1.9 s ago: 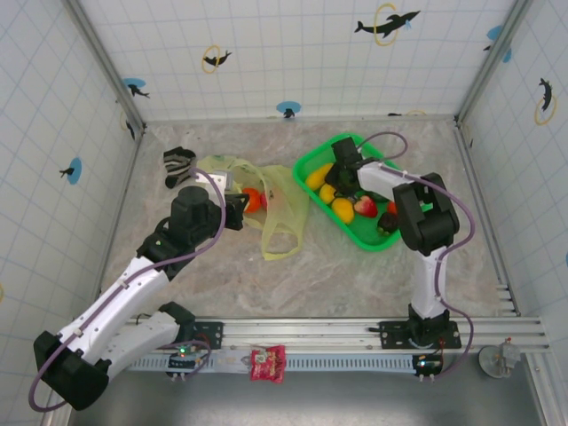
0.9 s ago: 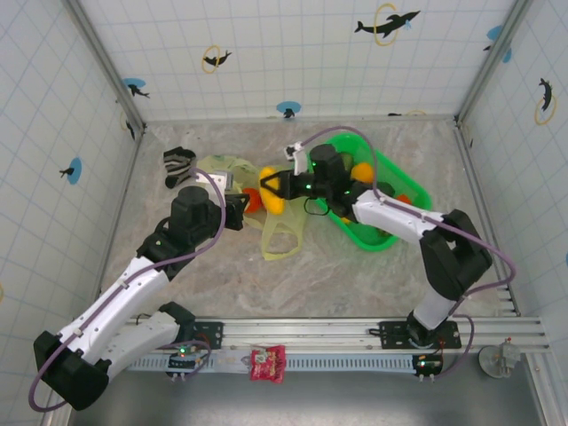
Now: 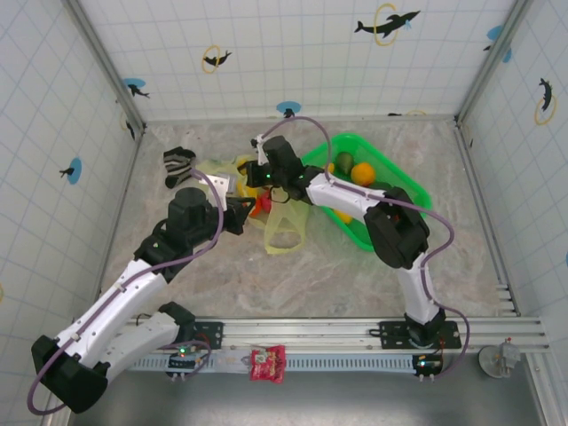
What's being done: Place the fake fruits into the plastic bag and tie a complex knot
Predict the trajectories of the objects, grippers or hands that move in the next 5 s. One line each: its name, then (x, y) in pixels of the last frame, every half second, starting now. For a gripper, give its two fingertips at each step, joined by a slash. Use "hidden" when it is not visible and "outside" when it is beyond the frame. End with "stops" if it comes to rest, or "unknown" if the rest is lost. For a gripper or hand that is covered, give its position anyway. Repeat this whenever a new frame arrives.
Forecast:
long yellow mango: (319, 176) (319, 176) (319, 176) (319, 176) (319, 176) (318, 174) (319, 178) (291, 190) (263, 207) (255, 190) (250, 183)
robot's right gripper: (237, 171)/(246, 170) (223, 179)/(244, 178) (250, 180)/(253, 180) (309, 165)/(314, 165) (319, 165)/(334, 177) (316, 165)/(328, 177) (319, 168)/(326, 176) (314, 148)/(321, 153) (258, 200)/(264, 198) (238, 192)/(244, 190) (233, 170)/(252, 169)

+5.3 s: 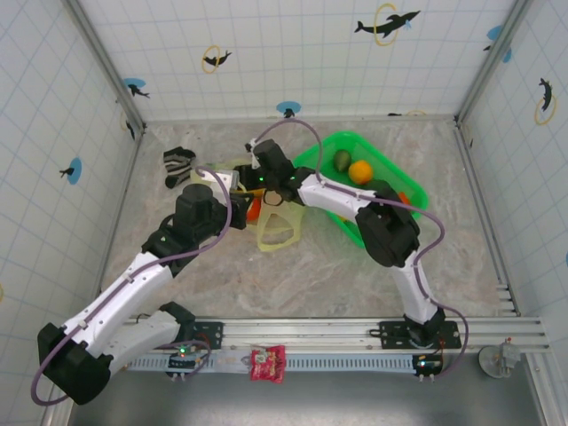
red-orange persimmon: (396, 205) (396, 205) (396, 206) (396, 206) (397, 207) hidden (351, 169) (310, 184) (253, 198) (239, 188) (235, 192)
round orange: (360, 172) (360, 172) (360, 172) (360, 172) (360, 172) (357, 170) (346, 172) (335, 174) stops
dark green avocado: (378, 189) (378, 189) (377, 189) (376, 188) (375, 188) (370, 186) hidden hidden (351, 187) stops
robot's right gripper: (230, 175)/(248, 173) (259, 178)/(268, 177) (313, 154)/(327, 156) (379, 186)/(396, 192) (386, 197)/(408, 205) (380, 199)/(400, 205) (366, 183)/(385, 185) (288, 194)/(301, 190) (244, 202)/(255, 199) (228, 187)/(248, 184) (257, 189)/(261, 188)

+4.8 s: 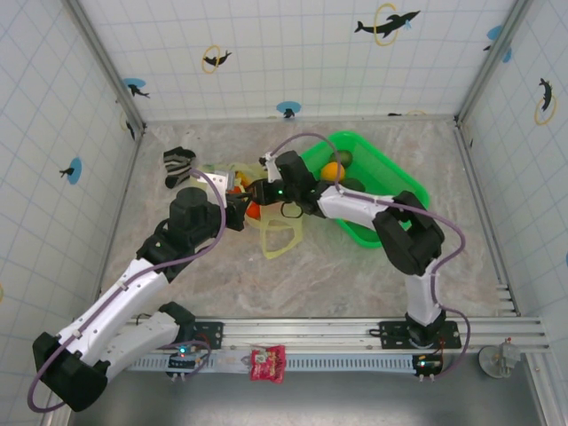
red and yellow strawberry: hidden (365, 216) (365, 216) (365, 216) (365, 214) (366, 211) (318, 207) (289, 204) hidden hidden hidden
robot's right gripper: (244, 191)/(253, 189) (284, 185)/(286, 184) (347, 182)/(358, 183) (354, 203)/(372, 201) (353, 213)/(374, 209) (354, 208)/(372, 206) (332, 182)/(349, 180) (258, 201)/(270, 199) (223, 190)/(241, 189) (259, 194)/(259, 194) (316, 186)/(326, 185)

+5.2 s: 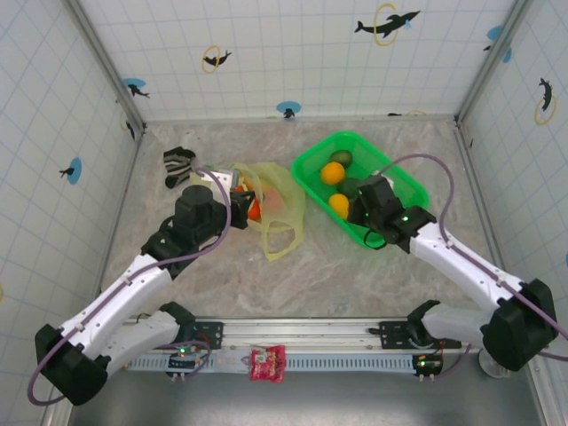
green plastic basket: (359, 189) (355, 181) (351, 172) (340, 146) (337, 142) (337, 137) (337, 130) stops
yellow lemon: (339, 206) (338, 200) (336, 194) (333, 164) (330, 158) (331, 155) (334, 149) stops
round orange: (333, 173) (331, 167) (328, 161) (311, 139) (304, 137) stops
small olive-green fruit: (340, 159) (336, 152) (333, 146) (313, 125) (308, 123) (307, 121) (304, 118) stops
dark green avocado: (351, 187) (348, 181) (345, 175) (333, 141) (326, 132) (323, 135) (324, 131) stops
dark purple mangosteen: hidden hidden hidden (368, 166) (364, 159) (361, 162) hidden (370, 146) stops
robot's right gripper: (349, 206)/(363, 209) (370, 237)/(386, 252) (371, 207)/(380, 218) (373, 147)/(389, 160) (370, 147)/(388, 153) (342, 180)/(342, 180) (338, 165)/(339, 165) (293, 237)/(295, 222) (298, 262)/(292, 245) (291, 257)/(287, 248) (279, 250)/(279, 250)

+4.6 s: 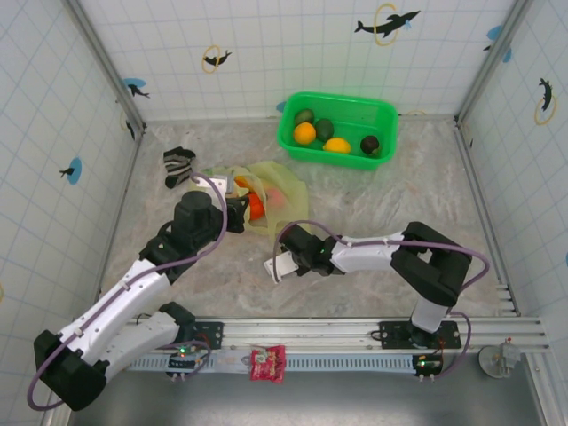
yellow-green plastic bag: (256, 201) (254, 197) (274, 177) (309, 180) (300, 205) (301, 201) (302, 198) (303, 193) stops
long yellow mango: hidden hidden hidden (281, 216) (250, 225) (253, 227) stops
long yellow mango: (246, 184) (249, 183) (282, 186) (330, 209) (315, 232) (318, 228) (321, 223) stops
red-orange persimmon: hidden (238, 195) hidden (302, 210) (277, 219) (277, 218) stops
red and yellow strawberry: hidden hidden hidden (303, 219) (272, 237) (276, 236) (280, 235) stops
red-orange tangerine: (254, 206) (254, 207) (285, 193) (325, 213) (295, 239) (299, 232) (303, 224) stops
pinkish-red apple: (273, 198) (272, 201) (302, 184) (350, 195) (335, 222) (332, 212) (329, 202) stops
robot's left gripper: (247, 199)/(247, 199) (245, 198)/(245, 198) (247, 145)/(247, 145) (250, 128)/(250, 128) (263, 145)/(263, 145) (257, 132)/(257, 132) (265, 157)/(265, 157) (248, 159)/(265, 170) (235, 167)/(256, 176) (244, 158)/(270, 174) (251, 138)/(273, 153)
robot's right gripper: (289, 256)/(285, 247) (280, 241)/(280, 240) (308, 114)/(308, 114) (332, 89)/(332, 89) (359, 131)/(360, 131) (363, 103)/(363, 103) (362, 137)/(363, 137) (360, 128)/(360, 128) (353, 130)/(354, 130) (348, 133)/(349, 133) (343, 133)/(344, 133)

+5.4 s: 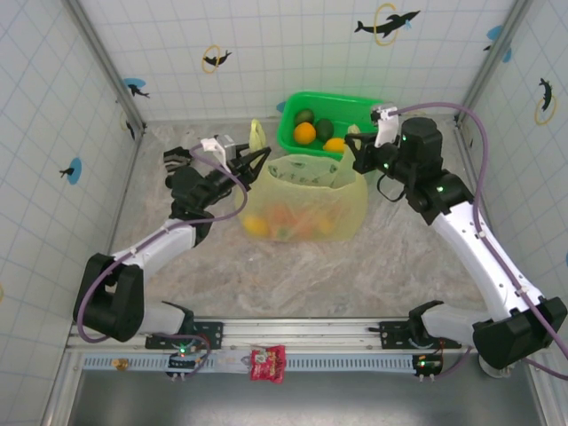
robot's left gripper: (263, 143)/(269, 149) (277, 157)/(278, 158) (283, 167)/(283, 168) (286, 172)/(286, 172) (285, 169)/(287, 172) (253, 154)/(275, 172) (267, 143)/(289, 164) (278, 146)/(286, 158) (285, 154)/(285, 155) (286, 156)/(286, 157) (267, 155)/(267, 155)
robot's right gripper: (346, 138)/(347, 137) (355, 138)/(370, 134) (298, 133)/(308, 130) (271, 149)/(279, 145) (277, 146)/(277, 146) (282, 123)/(282, 123) (275, 128)/(275, 128) (271, 136)/(271, 136) (284, 134)/(284, 134) (290, 129)/(297, 126) (338, 128)/(359, 116)

